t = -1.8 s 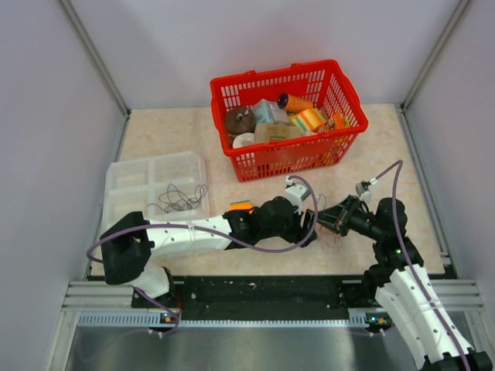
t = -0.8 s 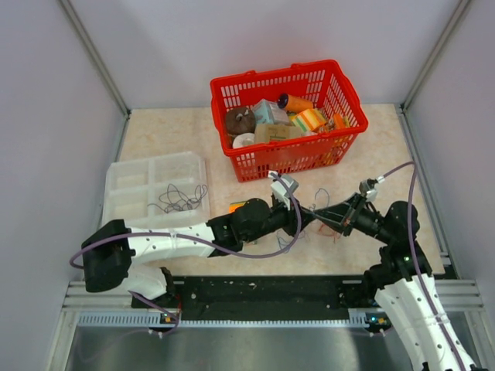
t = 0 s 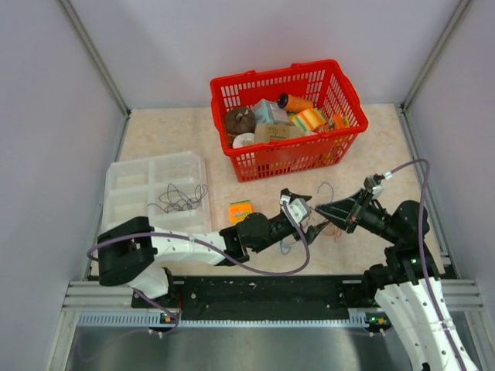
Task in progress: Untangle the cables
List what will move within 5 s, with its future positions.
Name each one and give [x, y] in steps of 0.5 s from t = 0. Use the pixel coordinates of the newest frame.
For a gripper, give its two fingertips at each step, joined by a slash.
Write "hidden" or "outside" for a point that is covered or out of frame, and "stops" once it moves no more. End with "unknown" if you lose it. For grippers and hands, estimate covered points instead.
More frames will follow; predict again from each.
blue cable: [302, 220] [293, 231] [288, 222] [286, 222] [282, 223] [278, 222] [276, 214] [257, 190] [218, 202] [192, 222] [190, 240]
pink cable: [318, 226] [314, 226] [313, 217] [311, 216] [306, 222] [301, 230] [299, 231] [323, 213] stops
orange cable: [330, 230] [330, 230] [329, 229] [323, 229] [314, 234] [305, 240] [305, 241] [328, 233] stops
robot's left gripper: [312, 198]/[329, 221] [320, 205]/[320, 205] [296, 182]/[296, 182] [293, 189]/[293, 189] [294, 190]/[294, 190] [291, 192]/[291, 192] [287, 193]/[287, 193] [212, 163]/[212, 163] [191, 167]/[191, 167] [168, 178]/[168, 178] [171, 215]/[171, 215]
robot's right gripper: [316, 207]/[316, 207] [315, 203]/[315, 204] [312, 219]/[326, 228] [305, 230]/[314, 239] [300, 218]/[305, 233] [289, 226]/[303, 226] [291, 231]/[291, 231] [354, 218]/[354, 218] [346, 218]/[346, 218] [343, 216]/[343, 216] [340, 214]/[340, 214]

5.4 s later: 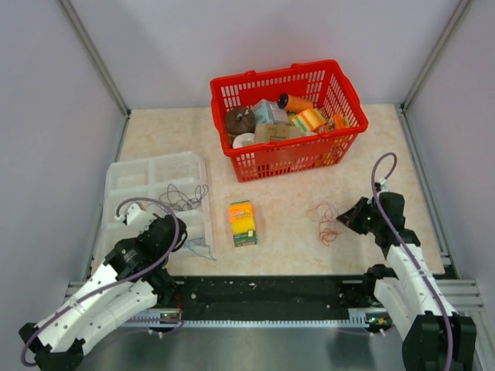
blue cable: [193, 247] [190, 241] [190, 241] [191, 243] [187, 240] [186, 240] hidden hidden hidden hidden hidden
pink cable: [321, 213] [320, 213] [320, 213] [319, 213] [318, 215] [308, 223] [314, 216] [307, 211] [296, 205] [287, 198] [287, 197]
orange cable: [328, 234] [328, 235] [328, 235] [328, 236] [328, 237] [313, 241] [313, 246] [304, 238] [291, 228] [279, 226] [279, 224]
robot's left gripper: [175, 228]/[175, 228] [164, 216]/[164, 216] [163, 213]/[163, 213] [168, 224]/[169, 223] [167, 213]/[180, 197] [251, 192]/[261, 195] [301, 220]/[308, 231] [324, 226]/[324, 227] [297, 198]/[297, 198] [285, 197]/[285, 197] [288, 198]/[288, 198]
robot's right gripper: [338, 217]/[338, 217] [336, 218]/[336, 218] [335, 218]/[335, 218] [334, 219]/[334, 219] [331, 222]/[331, 222] [308, 219]/[308, 219] [307, 209]/[307, 209] [309, 208]/[309, 208] [311, 217]/[322, 222] [277, 238]/[290, 234] [277, 220]/[285, 218]

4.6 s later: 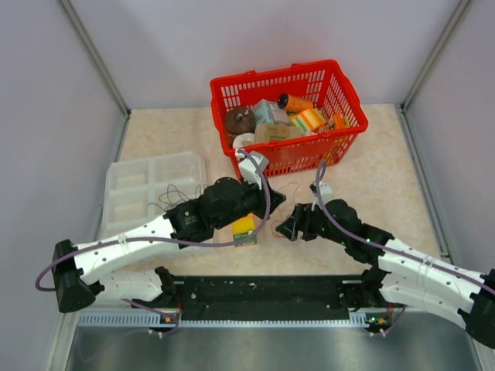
pink cable: [287, 199] [287, 197] [243, 192] [200, 187] [156, 183] [148, 184] [134, 180] stops
orange cable: [279, 229] [278, 222] [297, 221] [315, 220] [334, 219] [332, 216] [331, 216] [323, 219] [314, 223] [305, 226] [305, 224]
robot's left gripper: [285, 197]/[285, 197] [289, 197]/[289, 197] [249, 172]/[249, 172] [208, 163]/[208, 163] [143, 137]/[143, 137] [109, 134]/[109, 134] [113, 156]/[113, 156] [121, 184]/[130, 160] [183, 176]/[204, 163] [254, 217]/[267, 235] [305, 230]/[311, 253]
robot's right gripper: [277, 228]/[291, 225] [279, 220]/[282, 219] [315, 216]/[315, 216] [340, 221]/[340, 221] [336, 220]/[336, 220] [334, 218]/[334, 218] [333, 217]/[333, 217] [332, 217]/[332, 217] [317, 223]/[317, 223] [304, 227]/[304, 227] [306, 227]/[306, 227]

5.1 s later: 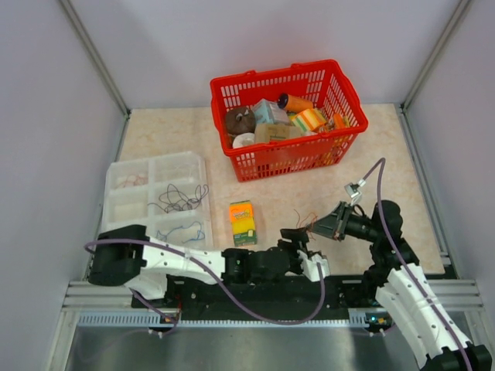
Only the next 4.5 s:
orange cable: [306, 224] [309, 223] [309, 224] [309, 225] [305, 225] [253, 201] [173, 184] [142, 201] [143, 206] hidden
robot's left gripper: [306, 228]/[311, 249] [311, 225]/[313, 230] [310, 227]/[313, 236] [309, 230]/[312, 239] [310, 235]/[310, 235] [249, 196]/[249, 196] [163, 175]/[163, 175] [132, 195]/[132, 195] [130, 201]/[139, 175] [202, 158]/[214, 182]
robot's right gripper: [306, 227]/[306, 227] [306, 226]/[306, 226] [306, 229]/[306, 229] [306, 228]/[306, 228] [306, 227]/[309, 229] [309, 222]/[323, 225] [309, 224]/[324, 226] [309, 223]/[323, 225] [310, 221]/[323, 224] [362, 204]/[384, 199]

